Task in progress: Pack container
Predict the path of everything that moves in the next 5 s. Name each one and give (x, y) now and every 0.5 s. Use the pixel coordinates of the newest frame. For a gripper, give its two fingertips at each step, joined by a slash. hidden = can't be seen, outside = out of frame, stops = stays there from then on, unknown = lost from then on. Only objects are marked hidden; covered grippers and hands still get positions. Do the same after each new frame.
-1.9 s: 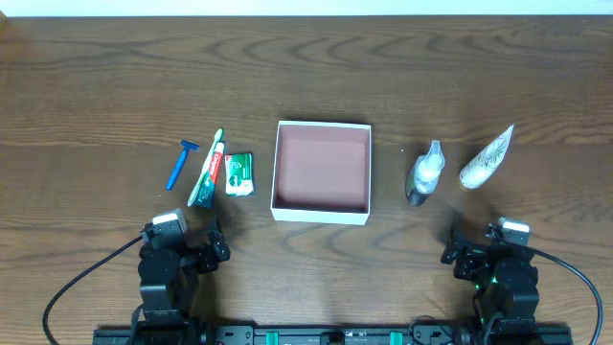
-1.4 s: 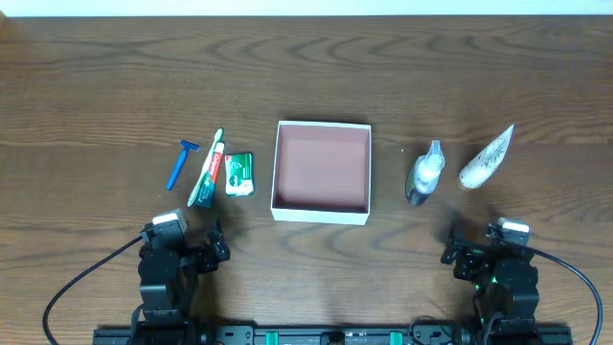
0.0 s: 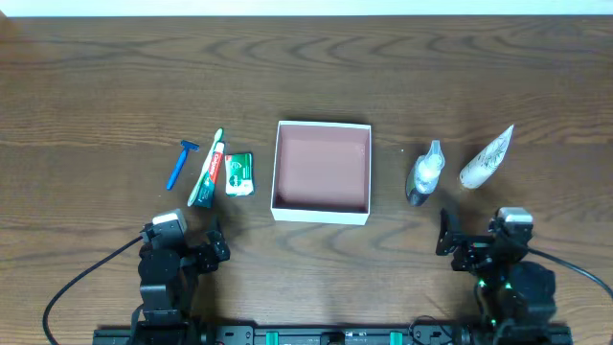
white lotion tube: (487, 160) (487, 160) (487, 160) (487, 160) (487, 160) (496, 148) (480, 99) (392, 109) (363, 129) (356, 137) (354, 137)
right gripper: (443, 209)/(506, 215) (479, 158)/(541, 165) (496, 103)/(546, 125) (491, 113)/(534, 132) (489, 128)/(519, 144) (499, 131)/(514, 143) (492, 100)/(503, 113) (400, 103)/(412, 114) (361, 115)/(374, 121) (351, 123)/(365, 126) (366, 112)/(405, 111)

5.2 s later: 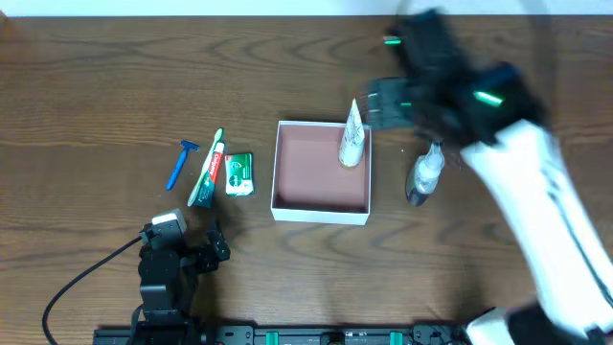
clear pump bottle: (424, 174) (424, 174) (424, 174) (424, 174) (428, 168) (405, 165) (360, 176) (349, 172) (343, 170) stops
left gripper: (153, 226)/(216, 218) (153, 226)/(216, 218) (153, 226)/(216, 218) (153, 226)/(216, 218) (153, 226)/(216, 218) (153, 226)/(216, 218) (153, 226)/(216, 218) (153, 226)/(216, 218) (153, 226)/(216, 218) (153, 226)/(216, 218) (147, 208)/(211, 200)
right gripper: (372, 107)/(421, 105) (392, 140)/(447, 141) (400, 162)/(452, 165) (411, 166)/(442, 169) (421, 159)/(448, 166) (404, 156)/(432, 165) (356, 167)/(383, 171) (336, 163)/(362, 162) (354, 158)/(397, 155) (439, 140)/(486, 154) (485, 130)/(528, 157)

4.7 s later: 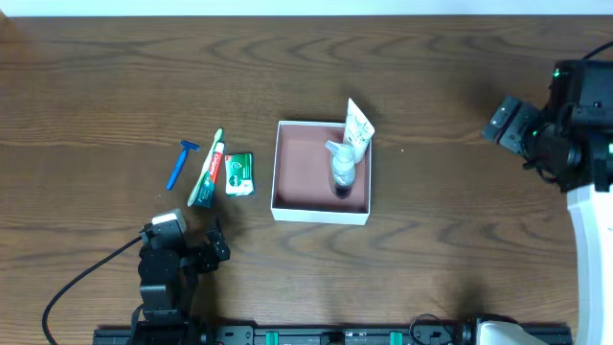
blue razor: (180, 163) (180, 163) (180, 163) (180, 163) (180, 163) (176, 163) (180, 165) (217, 158) (279, 154) (295, 168) (296, 174)
left gripper: (153, 226)/(216, 218) (143, 196)/(207, 188) (133, 165)/(198, 158) (151, 150)/(195, 150) (166, 150)/(195, 154) (172, 154)/(185, 156) (177, 154)/(186, 155) (213, 148)/(222, 149) (275, 145)/(284, 146) (291, 159)/(302, 160) (287, 155)/(304, 157)

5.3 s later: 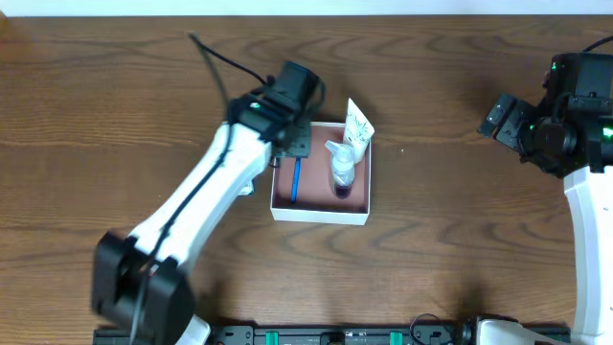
green and white toothbrush: hidden (205, 167) (205, 167) (199, 166) (193, 163) (225, 146) (257, 130) (278, 133) (289, 153) (300, 172) (305, 181)
left gripper: (281, 143)/(305, 146) (215, 138)/(240, 140) (189, 149)/(213, 151) (190, 153)/(208, 155) (191, 152)/(200, 154) (221, 145)/(231, 146) (252, 137)/(262, 139) (273, 140)/(282, 142) (285, 153)/(294, 156) (297, 166)/(307, 169) (283, 163)/(300, 167)

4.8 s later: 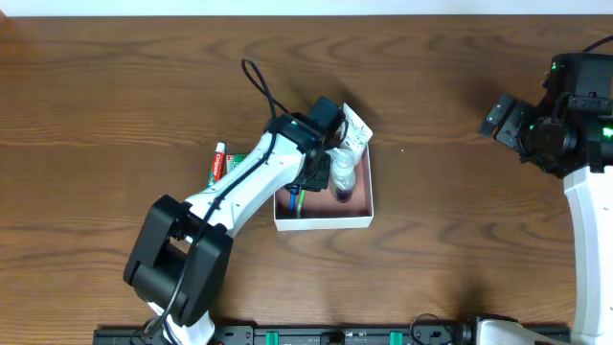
red and teal toothpaste tube: (215, 176) hidden (215, 176) (212, 176) (209, 176) (217, 175) (284, 171) (315, 175) (313, 181) stops
left gripper: (301, 172)/(315, 175) (247, 146)/(271, 150) (195, 147)/(219, 149) (200, 154)/(218, 155) (204, 161)/(217, 162) (212, 156)/(225, 157) (278, 155)/(291, 158) (309, 160)/(324, 164) (292, 155)/(313, 159) (227, 144)/(259, 148) (216, 155)/(254, 158)

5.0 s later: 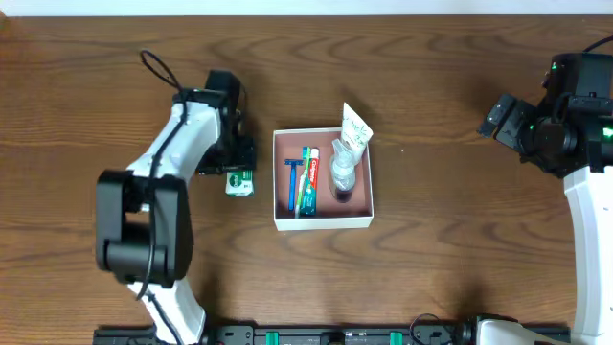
green and white soap packet: (239, 174) (239, 174) (238, 180) (272, 165) (295, 164) (300, 172) stops
left gripper: (216, 155)/(254, 158) (223, 163)/(257, 164) (225, 167)/(251, 168) (258, 154)/(286, 156) (282, 153)/(309, 156) (283, 152)/(324, 158) (238, 131)/(293, 136) (163, 158)/(231, 160) (136, 189)/(206, 188) (143, 217)/(208, 213) (149, 232)/(210, 225)

